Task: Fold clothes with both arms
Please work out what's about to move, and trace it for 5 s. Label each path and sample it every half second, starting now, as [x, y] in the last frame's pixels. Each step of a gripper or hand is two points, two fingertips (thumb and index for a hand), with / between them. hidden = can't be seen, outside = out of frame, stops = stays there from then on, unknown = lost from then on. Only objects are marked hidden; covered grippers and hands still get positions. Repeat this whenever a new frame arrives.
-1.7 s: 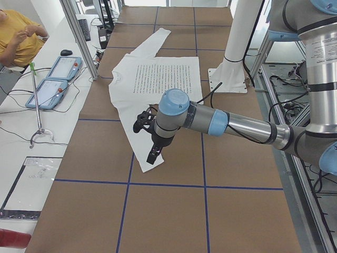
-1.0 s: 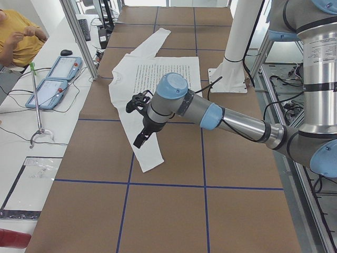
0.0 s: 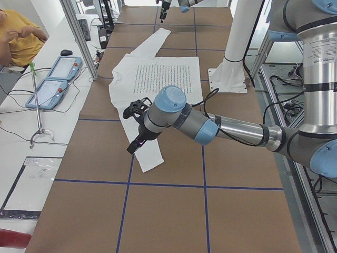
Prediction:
hand on the left: [16, 32]/[18, 34] [15, 30]/[18, 32] [15, 29]/[18, 31] [14, 29]/[18, 31] [14, 29]/[18, 32] [16, 32]/[19, 35] [18, 35]/[21, 38] [19, 38]/[23, 41] [19, 37]/[22, 40] stops
robot's left gripper: [131, 152]/[145, 138] [132, 153]/[146, 139] [132, 154]/[146, 140] [132, 154]/[146, 140] [132, 154]/[146, 140] [132, 154]/[146, 140] [132, 154]/[146, 140] [132, 155]/[146, 141] [132, 156]/[146, 142] [132, 158]/[146, 144] [131, 160]/[145, 146]
robot's right gripper: [162, 23]/[161, 19] [162, 30]/[161, 27] [162, 32]/[162, 29] [162, 31]/[162, 29] [162, 31]/[162, 30] [160, 28]/[160, 28] [156, 19]/[156, 19] [148, 19]/[148, 19] [135, 42]/[135, 41] [129, 63]/[129, 63] [129, 71]/[129, 71]

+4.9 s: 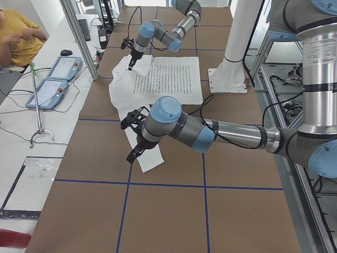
hand on the left: [18, 36]/[21, 38] [18, 34]/[21, 37] [18, 33]/[21, 36] [18, 32]/[21, 34] [17, 31]/[20, 34] [16, 31]/[19, 33] stops
robot's left gripper: [131, 160]/[145, 146] [130, 164]/[143, 149] [126, 160]/[140, 146] [125, 148]/[138, 135] [133, 153]/[144, 140] [142, 156]/[154, 146] [149, 159]/[160, 150] [153, 165]/[163, 157] [155, 167]/[165, 159] stops
robot's right gripper: [130, 70]/[130, 70] [126, 74]/[128, 71] [125, 73]/[130, 65] [130, 59]/[132, 52] [141, 35]/[140, 30] [150, 23]/[148, 18] [154, 21]/[152, 17] [156, 20]/[154, 15] stops

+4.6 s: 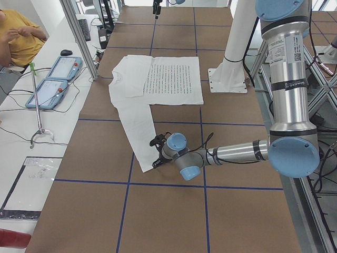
white long-sleeve printed shirt: [151, 92] [151, 92] [151, 92] [151, 92] [151, 92] [151, 90] [151, 87] [152, 84] [153, 83] [155, 82] [156, 81]
robot's left gripper: [156, 166]/[165, 159] [157, 164]/[165, 158] [158, 164]/[165, 158] [159, 162]/[164, 159] [161, 158]/[161, 158] [148, 143]/[148, 143] [127, 109]/[127, 109] [123, 74]/[123, 74] [135, 61]/[135, 61] [147, 58]/[147, 58] [152, 58]/[153, 57]

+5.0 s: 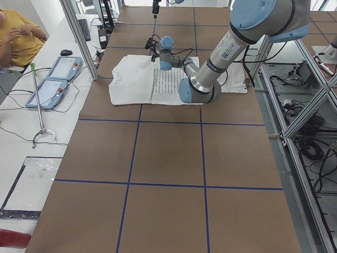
robot's left gripper: [153, 58]/[153, 57] [151, 59]/[155, 51] [145, 68]/[152, 59] [154, 84]/[161, 74] [176, 95]/[178, 83] [192, 101]/[192, 90] [196, 105]/[196, 94] [201, 105]/[201, 97] stops
robot's right gripper: [155, 19]/[153, 14] [152, 23]/[151, 18] [150, 37]/[150, 32] [165, 41]/[166, 37] [183, 44]/[184, 39] [189, 45]/[189, 41] stops

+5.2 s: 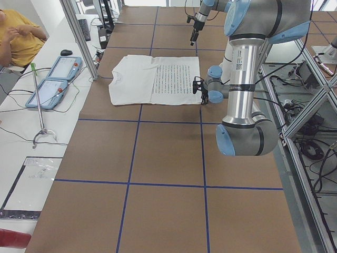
robot's left gripper: [202, 104]/[202, 98] [201, 102]/[201, 98] [199, 100]/[199, 99] [197, 90]/[197, 90] [196, 84]/[196, 84] stops
robot's right gripper: [191, 46]/[191, 42] [191, 46]/[191, 42] [192, 46]/[191, 42] [194, 50]/[195, 46] [194, 53]/[195, 49] [194, 56]/[194, 52] [195, 58]/[195, 55] stops

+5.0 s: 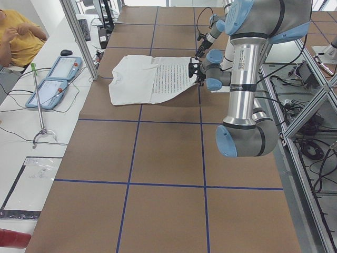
white long-sleeve printed shirt: [153, 79] [153, 79] [153, 79] [153, 79] [156, 77] [160, 75] [156, 77] [150, 79] [149, 80] stops
robot's left gripper: [196, 82]/[196, 82] [196, 82]/[196, 82] [196, 82]/[196, 81] [196, 81]/[196, 81] [198, 78]/[198, 78] [201, 64]/[201, 64] [180, 63]/[180, 62] [150, 69]/[150, 69] [133, 81]/[133, 81] [126, 94]/[126, 94] [127, 97]/[127, 97]
robot's right gripper: [196, 60]/[195, 57] [195, 60]/[195, 56] [195, 60]/[195, 57] [195, 58]/[195, 58] [196, 48]/[196, 48] [196, 30]/[196, 30] [182, 25]/[182, 25] [161, 31]/[161, 31] [143, 44]/[143, 44] [137, 50]/[137, 50] [136, 51]/[136, 51]

